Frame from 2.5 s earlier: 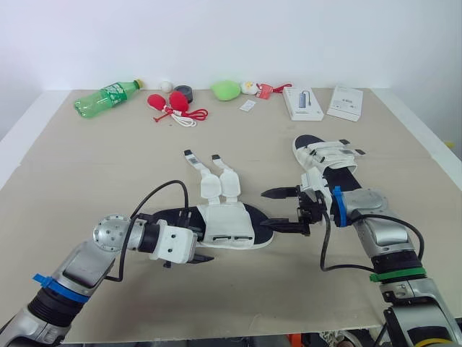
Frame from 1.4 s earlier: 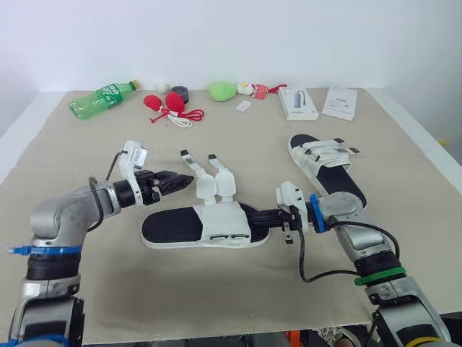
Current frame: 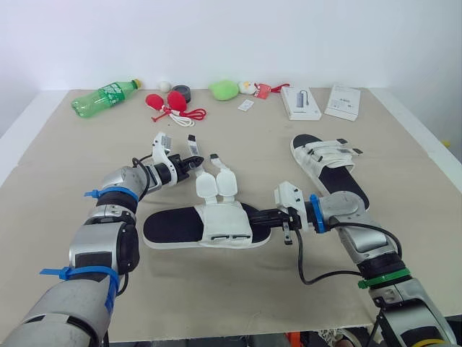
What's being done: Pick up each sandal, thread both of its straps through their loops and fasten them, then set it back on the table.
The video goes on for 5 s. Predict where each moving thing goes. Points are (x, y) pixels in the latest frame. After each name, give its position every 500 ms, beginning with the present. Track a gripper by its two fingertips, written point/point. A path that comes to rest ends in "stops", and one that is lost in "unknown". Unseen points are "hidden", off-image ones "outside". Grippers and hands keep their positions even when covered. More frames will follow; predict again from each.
left gripper: (204, 159)/(201, 158) (219, 181)/(217, 180) (220, 217)/(214, 225) (213, 223)/(204, 234) (205, 256)/(196, 247) (194, 273)/(188, 253) (194, 267)/(190, 254) (205, 251)/(201, 250) (209, 228)/(206, 228) (222, 208)/(218, 210) (224, 203)/(221, 205)

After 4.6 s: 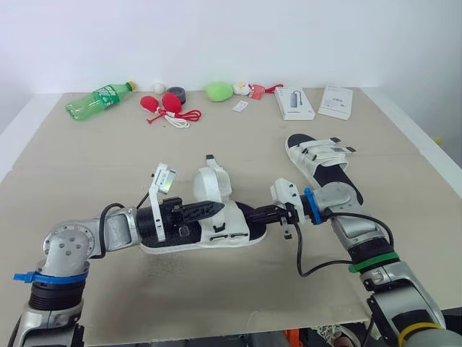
left gripper: (224, 205)/(221, 207) (224, 203)/(221, 205) (224, 201)/(221, 203) (222, 209)/(219, 211) (221, 212)/(218, 214) (223, 211)/(219, 213) (224, 221)/(221, 222) (227, 235)/(220, 230) (228, 243)/(220, 236) (227, 250)/(220, 245) (226, 257)/(220, 253)

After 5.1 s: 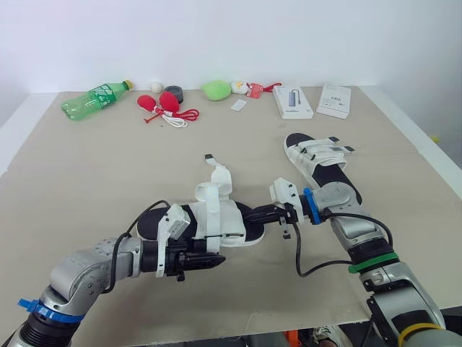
left gripper: (226, 258)/(220, 255) (222, 269)/(218, 266) (231, 282)/(226, 278) (234, 283)/(229, 278) (233, 276)/(226, 278) (231, 268)/(222, 279) (230, 260)/(218, 279) (224, 238)/(216, 250) (218, 216)/(214, 220) (216, 199)/(213, 199) (217, 194)/(211, 190)

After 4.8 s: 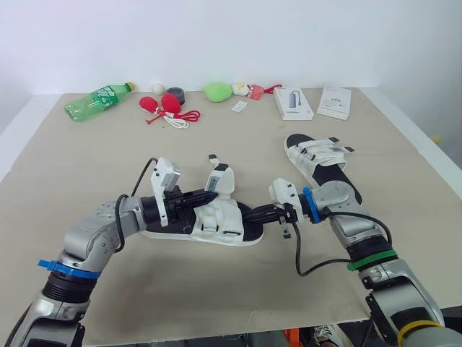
left gripper: (218, 194)/(215, 193) (215, 195)/(205, 186) (210, 191)/(193, 175) (229, 190)/(220, 176) (227, 199)/(223, 197) (203, 193)/(199, 191) (204, 184)/(200, 182) (221, 173)/(217, 172) (238, 162)/(233, 162) (232, 156)/(229, 155) (233, 161)/(227, 165)

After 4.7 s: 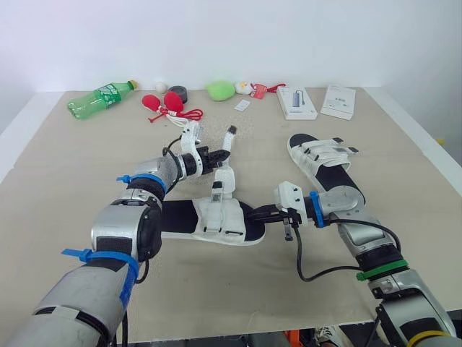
left gripper: (230, 153)/(227, 153) (234, 166)/(227, 173) (239, 179)/(227, 193) (236, 191)/(222, 211) (212, 209)/(201, 223) (201, 265)/(193, 233) (205, 261)/(198, 237) (210, 252)/(205, 239) (230, 217)/(227, 216) (242, 209)/(238, 208) (241, 215)/(238, 214)

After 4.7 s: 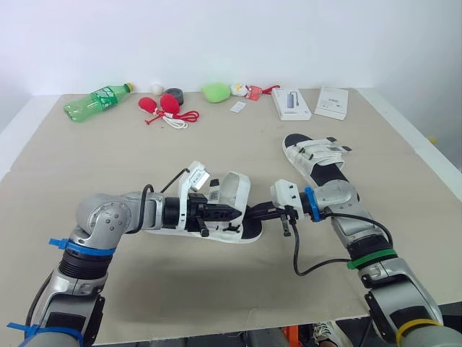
left gripper: (242, 213)/(238, 213) (241, 216)/(237, 215) (240, 219)/(236, 218) (238, 225)/(234, 223) (235, 228)/(231, 226) (238, 230)/(230, 213) (243, 212)/(236, 202) (244, 219)/(236, 205) (241, 241)/(232, 216) (232, 261)/(222, 231) (222, 280)/(211, 246)

